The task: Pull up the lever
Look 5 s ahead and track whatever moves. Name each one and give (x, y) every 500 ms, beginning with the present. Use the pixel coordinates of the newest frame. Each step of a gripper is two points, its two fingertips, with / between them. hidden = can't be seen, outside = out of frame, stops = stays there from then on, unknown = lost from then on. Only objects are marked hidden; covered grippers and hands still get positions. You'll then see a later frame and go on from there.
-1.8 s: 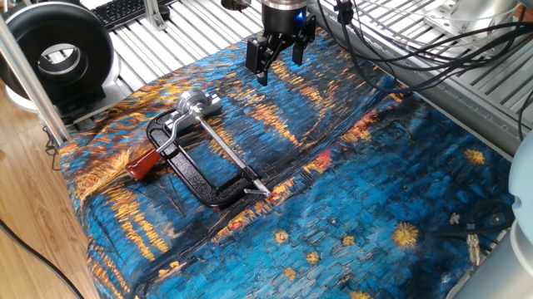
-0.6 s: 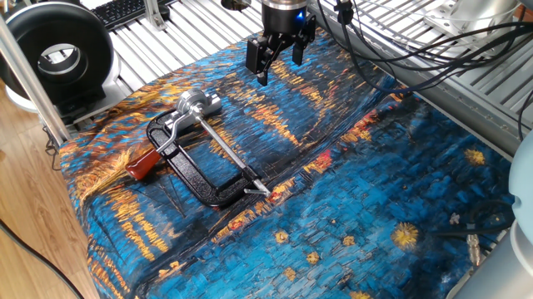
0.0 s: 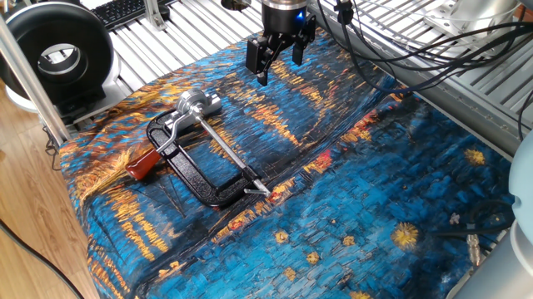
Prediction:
gripper: (262, 82)/(294, 64) (262, 82)/(294, 64) (273, 80)/(274, 79) (263, 84)/(263, 84) (254, 90)/(255, 90) (252, 93)/(253, 93) (253, 96)/(254, 96) (258, 103)/(258, 102) (255, 105)/(256, 104) (222, 102)/(223, 102) (198, 104)/(198, 103)

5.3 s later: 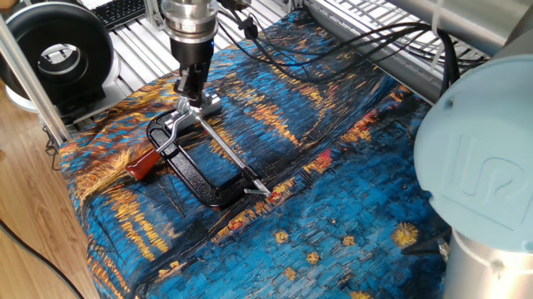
gripper: (193, 106)/(194, 105) (186, 106)/(186, 106) (170, 107)/(170, 107) (164, 115)/(164, 110) (165, 120)/(164, 113) (170, 121)/(167, 113) (169, 123)/(166, 115) (169, 135)/(163, 123) (167, 141)/(161, 130) (165, 144)/(159, 134) (167, 145)/(160, 135)

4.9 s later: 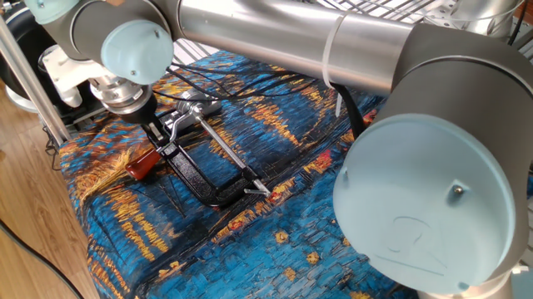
gripper: (166, 145)/(159, 134) (167, 147)/(160, 136) (163, 147)/(156, 136) (164, 148)/(157, 138) (166, 147)/(159, 138) (168, 149)/(161, 140) (169, 151)/(162, 142) (169, 153)/(161, 145) stops

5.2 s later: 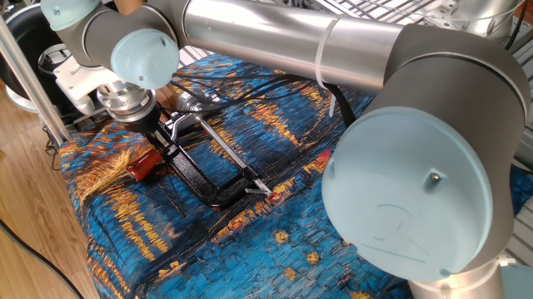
gripper: (166, 154)/(160, 148) (166, 153)/(161, 147) (166, 153)/(160, 146) (166, 155)/(161, 149) (166, 153)/(163, 151) (160, 154)/(156, 149) (174, 144)/(166, 136) (171, 134)/(161, 125) (166, 138)/(156, 128) (167, 144)/(156, 133) (169, 148)/(155, 137)

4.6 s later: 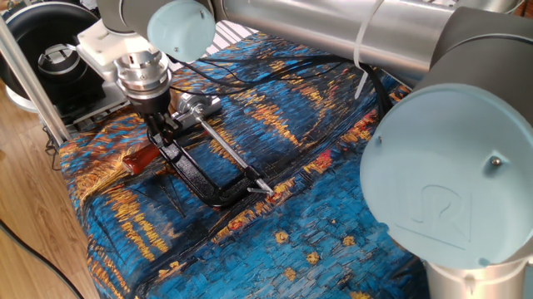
gripper: (169, 145)/(156, 133) (168, 149)/(154, 138) (161, 150)/(145, 135) (155, 156)/(140, 139) (145, 151)/(133, 135) (124, 160)/(115, 145) (116, 176)/(107, 161) (116, 182)/(108, 169) (123, 182)/(116, 171) (128, 182)/(123, 173) (122, 186)/(117, 178)

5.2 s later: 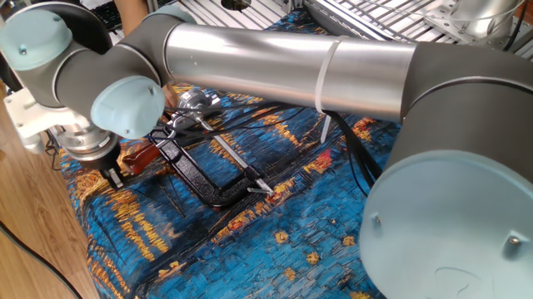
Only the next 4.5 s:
gripper: (121, 186)/(116, 178) (124, 183)/(119, 175) (127, 178)/(123, 171) (129, 173)/(126, 167) (131, 167)/(127, 161) (133, 158)/(129, 153) (129, 152)/(126, 147) (123, 163)/(119, 157) (118, 172)/(115, 165) (122, 170)/(118, 163)

